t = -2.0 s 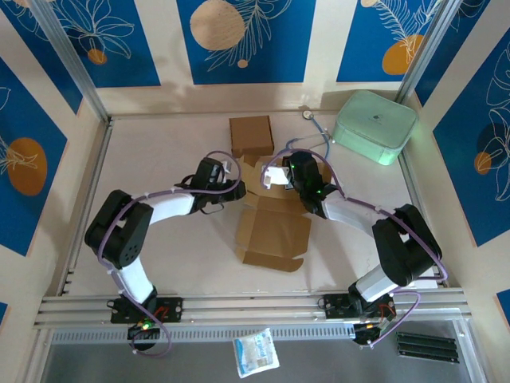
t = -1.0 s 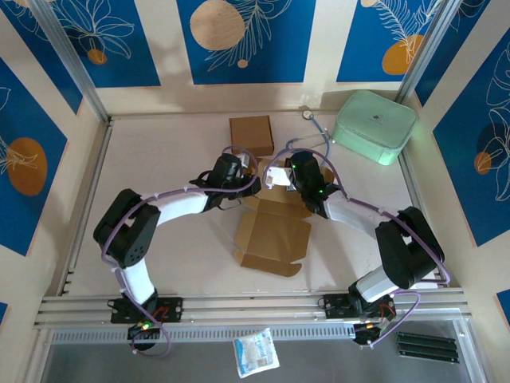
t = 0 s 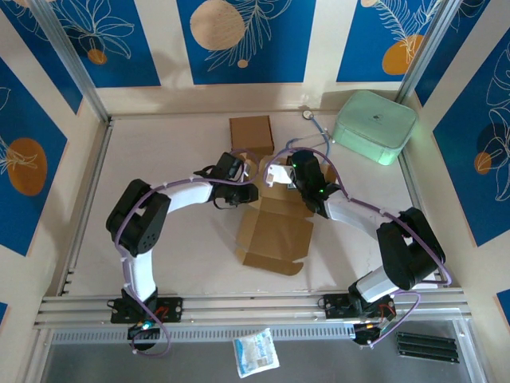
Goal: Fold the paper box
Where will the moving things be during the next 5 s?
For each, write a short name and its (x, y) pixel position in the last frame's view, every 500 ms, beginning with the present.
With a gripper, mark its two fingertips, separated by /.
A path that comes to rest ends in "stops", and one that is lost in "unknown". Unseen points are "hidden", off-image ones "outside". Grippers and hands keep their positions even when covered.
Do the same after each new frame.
unfolded brown cardboard box: (282, 212) (281, 204) (282, 205) (282, 205) (282, 206) (282, 206) (283, 205) (284, 203) stops
robot's left gripper: (251, 198)/(256, 197) (264, 197)/(268, 195) (259, 204)/(267, 203) (247, 185)/(259, 187) (254, 191)/(262, 192) (261, 193)/(267, 194) (269, 194)/(274, 195) (270, 199)/(275, 199) (232, 169)/(245, 170) (234, 167)/(247, 169) (243, 170)/(247, 170)

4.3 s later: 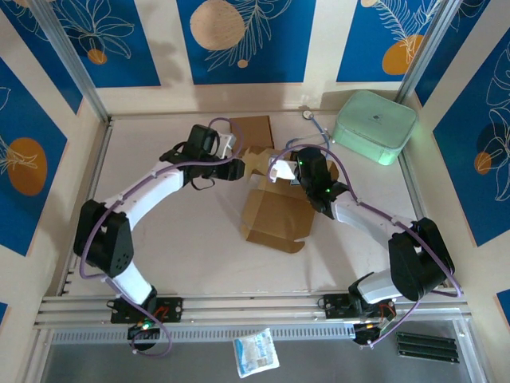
unfolded brown cardboard box: (285, 198) (283, 199) (282, 201) (280, 203) (276, 205) stops
robot's left gripper: (228, 168)/(242, 170) (238, 172)/(246, 173) (242, 171)/(251, 172) (244, 177)/(245, 177) (245, 176)/(245, 176) (246, 176)/(246, 176) (246, 176)/(246, 176) (249, 177)/(249, 177) (252, 184)/(252, 184) (257, 195)/(257, 195) (250, 192)/(258, 194)
robot's right gripper: (295, 155)/(295, 155) (293, 159)/(293, 159) (292, 159)/(292, 159) (291, 160)/(291, 159) (286, 174)/(292, 153) (291, 178)/(295, 166) (289, 168)/(289, 167) (289, 164)/(289, 164) (288, 166)/(288, 166) (286, 174)/(286, 174) (285, 176)/(285, 176)

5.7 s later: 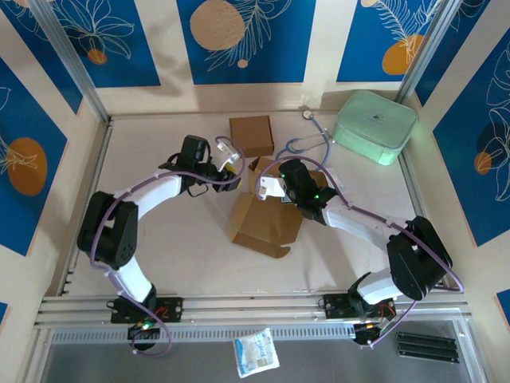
robot's left gripper: (235, 173)/(242, 180) (257, 180)/(260, 184) (262, 175)/(266, 180) (264, 174)/(267, 177) (265, 172)/(269, 175) (267, 170)/(270, 172) (267, 170)/(268, 170) (268, 170)/(269, 171) (264, 171)/(265, 171) (257, 169)/(265, 174) (243, 167)/(257, 174)
robot's right gripper: (285, 177)/(285, 177) (286, 177)/(286, 177) (288, 177)/(288, 177) (288, 178)/(288, 178) (288, 178)/(288, 177) (288, 177)/(288, 177) (288, 177)/(288, 177) (287, 179)/(287, 178) (286, 204)/(299, 181) (307, 178)/(325, 183) (305, 183)/(318, 195)

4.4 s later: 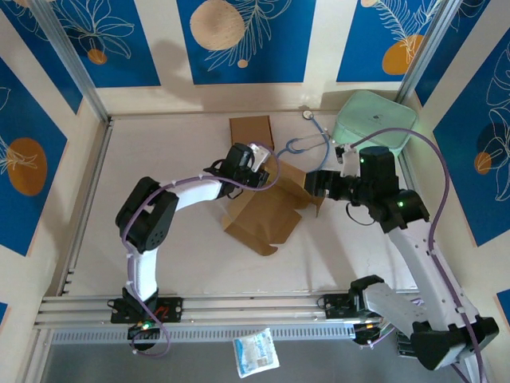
robot's left gripper: (258, 170)/(265, 175) (247, 170)/(260, 177) (243, 143)/(260, 145) (256, 156)/(271, 154) (253, 165)/(268, 162) (254, 165)/(268, 163) (254, 169)/(268, 167) stops
robot's right gripper: (306, 180)/(326, 180) (307, 182)/(320, 193) (297, 178)/(313, 192) (288, 171)/(303, 184) (286, 168)/(302, 180) (283, 170)/(294, 177) (285, 168)/(300, 177) (295, 191)/(313, 200) (289, 191)/(313, 201) (285, 185)/(307, 194) (277, 190)/(297, 196)

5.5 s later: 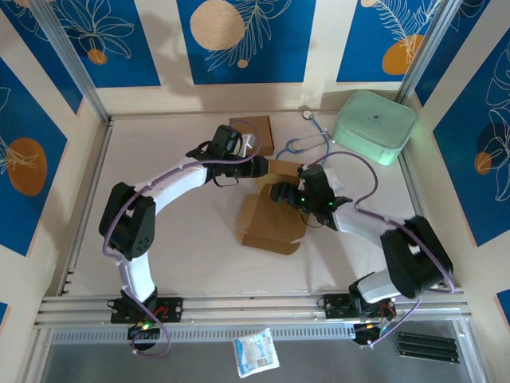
unfolded brown cardboard box: (277, 206) (279, 211) (279, 211) (279, 212) (282, 211) (283, 211) (284, 211) (284, 211) (283, 212) stops
robot's left gripper: (252, 171)/(268, 170) (245, 160)/(262, 160) (264, 204)/(271, 206) (288, 235)/(288, 235) (295, 238)/(295, 238) (300, 235)/(300, 235) (298, 233)/(300, 234) (280, 214)/(285, 216) (252, 159)/(270, 159) (268, 170)/(281, 168) (267, 176)/(280, 174)
robot's right gripper: (274, 191)/(296, 196) (299, 198)/(325, 201) (323, 204)/(344, 210) (321, 214)/(331, 217) (322, 210)/(324, 211) (317, 213)/(318, 214) (315, 214)/(315, 214) (315, 214)/(316, 214) (315, 214)/(316, 214) (310, 213)/(312, 213) (292, 206)/(295, 207)

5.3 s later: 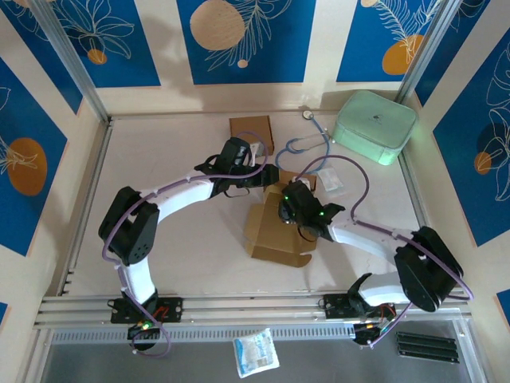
unfolded brown cardboard box: (284, 218) (284, 218) (284, 217) (284, 216) (283, 214) (283, 214) (283, 215) (283, 214) (283, 203) (284, 187) (284, 191)
robot's left gripper: (266, 179)/(279, 177) (266, 178)/(279, 177) (266, 178)/(279, 177) (266, 178)/(279, 177) (263, 177)/(276, 176) (262, 178)/(276, 177) (259, 174)/(275, 173) (248, 175)/(264, 176) (233, 175)/(252, 178) (190, 161)/(213, 166) (173, 164)/(196, 164)
robot's right gripper: (285, 206)/(292, 206) (302, 200)/(320, 197) (306, 206)/(322, 205) (298, 199)/(311, 199) (307, 193)/(308, 193) (305, 193)/(307, 193) (298, 194)/(314, 194) (299, 200)/(312, 199) (303, 186)/(304, 186) (280, 154)/(280, 154) (258, 192)/(258, 192)

